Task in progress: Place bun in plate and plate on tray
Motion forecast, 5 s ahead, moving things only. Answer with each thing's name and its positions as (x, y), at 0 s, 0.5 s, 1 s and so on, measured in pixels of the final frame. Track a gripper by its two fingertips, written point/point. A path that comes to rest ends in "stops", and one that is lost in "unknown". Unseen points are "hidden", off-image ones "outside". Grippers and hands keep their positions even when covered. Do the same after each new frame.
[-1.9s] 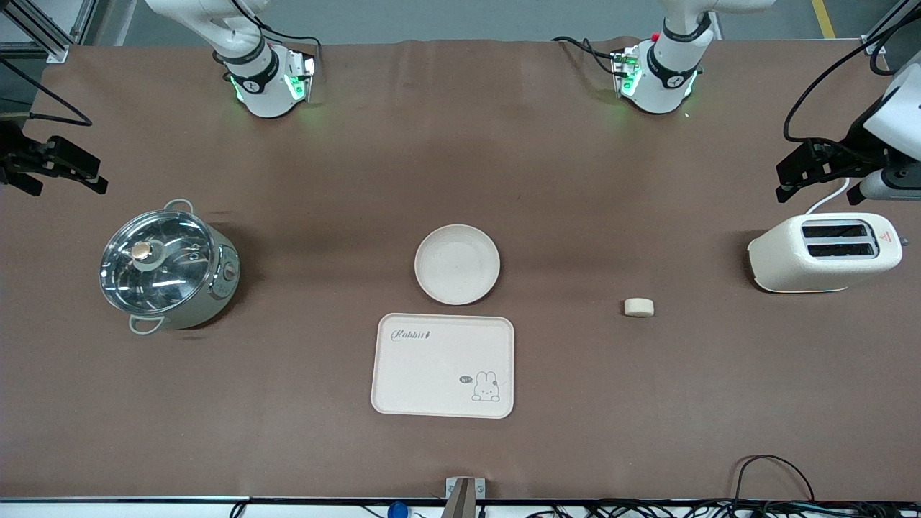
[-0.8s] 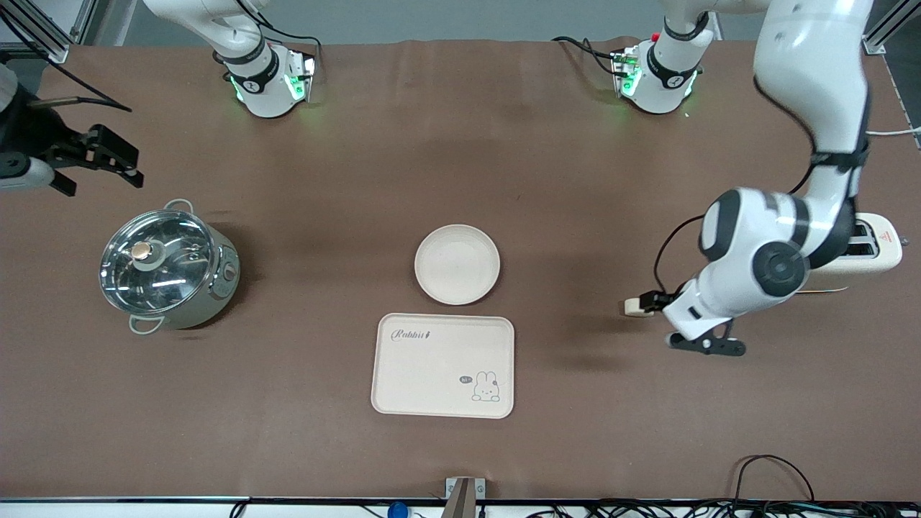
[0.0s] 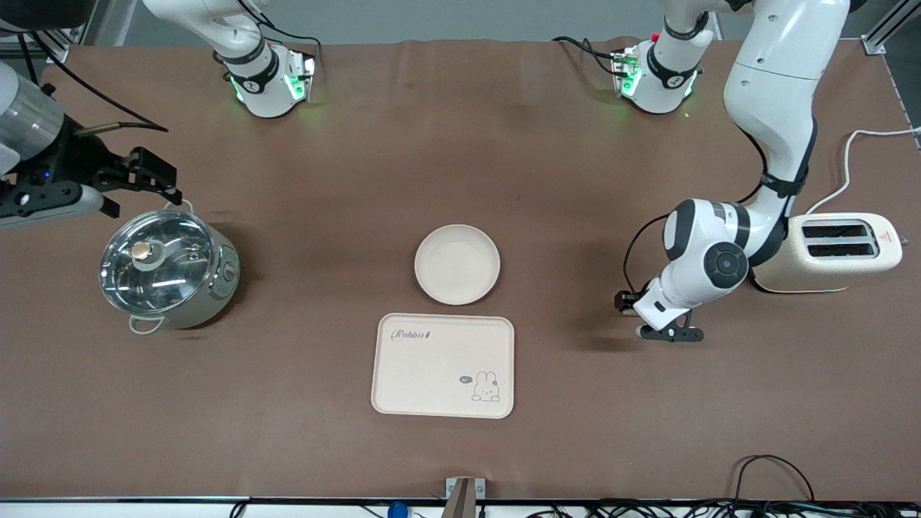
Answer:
small white bun: (639, 307) (620, 304) (568, 289) (516, 273) (468, 258) stops
robot's left gripper: (618, 307)/(647, 309) (615, 307)/(620, 307) (499, 274)/(503, 272) (457, 274)/(478, 267) (516, 285)/(558, 276) (694, 280)/(747, 278) (736, 201)/(797, 200) (759, 203)/(822, 201) stops
robot's right gripper: (122, 212)/(179, 200) (147, 220)/(205, 208) (145, 214)/(203, 198) (143, 213)/(201, 197) (195, 218)/(251, 202) (270, 246)/(322, 233) (316, 266)/(361, 256) (372, 269)/(409, 259) (399, 266)/(428, 256) (402, 279)/(425, 271) (411, 277)/(427, 272)

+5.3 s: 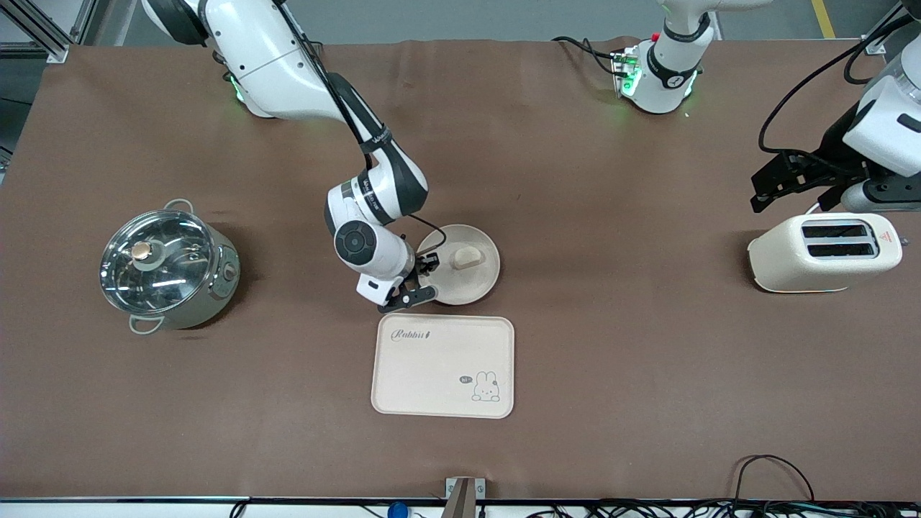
small white bun: (466, 258) (466, 268) (466, 278) (466, 288) (464, 309) (462, 331) (460, 351) stops
round cream plate: (458, 265) (456, 274) (455, 283) (453, 293) (451, 314) (449, 335) (448, 356) stops
robot's right gripper: (415, 275)/(426, 272) (419, 274)/(422, 273) (426, 273)/(427, 273) (407, 295)/(409, 295) (401, 310)/(403, 310) (397, 339)/(399, 339) (406, 352)/(407, 352) (404, 353)/(406, 353) (396, 355)/(412, 355) (318, 360)/(360, 355) (179, 313)/(229, 306)

